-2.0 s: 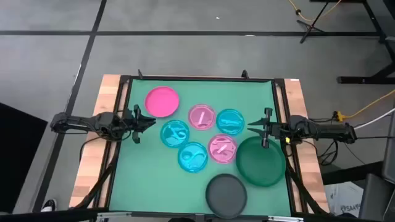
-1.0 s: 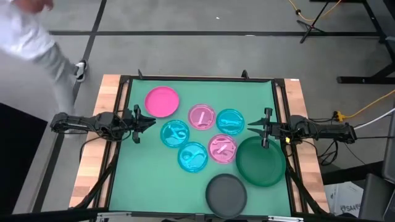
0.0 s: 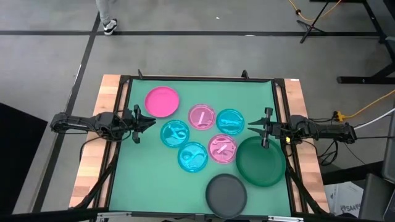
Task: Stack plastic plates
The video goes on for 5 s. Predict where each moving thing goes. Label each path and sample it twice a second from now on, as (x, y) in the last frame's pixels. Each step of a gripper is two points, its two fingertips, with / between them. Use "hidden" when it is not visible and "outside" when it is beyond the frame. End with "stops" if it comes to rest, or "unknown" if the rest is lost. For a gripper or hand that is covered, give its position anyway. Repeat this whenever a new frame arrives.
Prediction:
robot's right gripper: (248, 128)/(248, 124) (248, 128)/(248, 124) (248, 127)/(248, 123) (248, 130)/(249, 120) (250, 124)/(252, 114) (250, 122)/(251, 111) (239, 122)/(240, 110) (224, 121)/(225, 109) (212, 134)/(209, 123) (212, 160)/(206, 150) (220, 176)/(212, 167)

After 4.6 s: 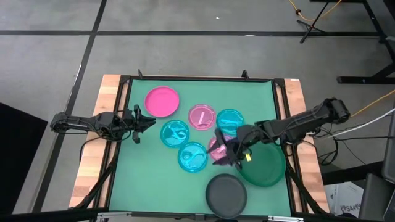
robot's right gripper: (213, 165)/(207, 155) (221, 176)/(213, 168) (218, 177)/(211, 170) (219, 179)/(211, 172) (220, 178)/(213, 170) (221, 177)/(215, 169) (223, 179)/(217, 171) (222, 178)/(219, 174) (220, 178)/(218, 176) (217, 180)/(216, 179) (215, 181)/(215, 181)

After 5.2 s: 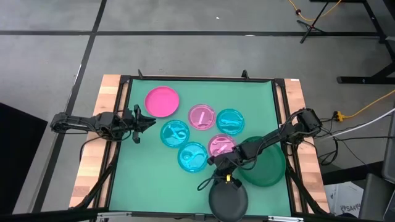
dark grey plate: (228, 200) (225, 199) (226, 198) (231, 196) (241, 193) (252, 185) (264, 177) (265, 166) (264, 161) stops
robot's right gripper: (214, 183)/(214, 183) (210, 185)/(210, 184) (210, 185)/(209, 184) (213, 183)/(213, 183) (223, 180)/(223, 180) (236, 174)/(236, 174) (245, 169)/(245, 169) (244, 157)/(244, 157) (246, 153)/(246, 153) (246, 152)/(246, 152) (243, 150)/(242, 150)

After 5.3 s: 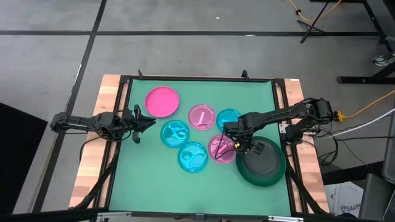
robot's left gripper: (156, 120)/(156, 122) (156, 120)/(156, 122) (156, 119)/(156, 122) (155, 118)/(156, 120) (155, 114)/(155, 116) (160, 110)/(161, 112) (167, 110)/(168, 112) (168, 107)/(170, 111) (167, 111)/(169, 115) stops
robot's right gripper: (243, 150)/(241, 149) (244, 151)/(240, 149) (240, 150)/(237, 148) (223, 146)/(220, 143) (210, 141)/(207, 138) stops

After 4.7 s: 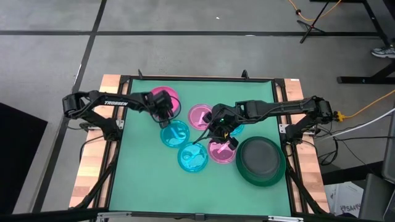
bright pink plate: (162, 102) (162, 102) (162, 101) (161, 99) (161, 99) (164, 101) (165, 102) (169, 105) (174, 110) stops
robot's left gripper: (168, 114)/(169, 117) (166, 113)/(167, 117) (165, 115)/(166, 119) (166, 115)/(167, 117) (166, 115)/(167, 116) (169, 115)/(169, 115) (170, 116)/(170, 116) (173, 120)/(173, 120) (177, 127)/(177, 128) stops
robot's right gripper: (209, 141)/(206, 138) (209, 141)/(206, 138) (209, 141)/(207, 138) (209, 141)/(207, 138) (209, 141)/(207, 138) (209, 139)/(206, 136) (208, 127)/(206, 124) (208, 121)/(207, 117) (208, 113)/(208, 104) (196, 107)/(199, 99) (192, 107)/(196, 100)

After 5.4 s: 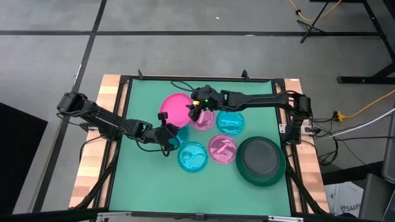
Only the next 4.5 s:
bright pink plate: (176, 110) (175, 108) (174, 104) (173, 103) (172, 103) (173, 106) (176, 111) (185, 108) (207, 110) (242, 126)
robot's left gripper: (179, 128)/(179, 128) (178, 125)/(178, 125) (177, 121)/(177, 121) (177, 120)/(177, 121) (177, 120)/(177, 121) (178, 123)/(178, 125) (182, 128)/(182, 132) (183, 132)/(184, 137) (185, 139)/(184, 143) (185, 139)/(185, 143)
robot's right gripper: (187, 105)/(192, 98) (188, 104)/(193, 97) (188, 104)/(193, 98) (189, 102)/(192, 99) (188, 99)/(189, 98) (188, 99)/(189, 98) (189, 98)/(189, 98) (192, 93)/(192, 93) (215, 91)/(215, 91) (251, 106)/(251, 106)

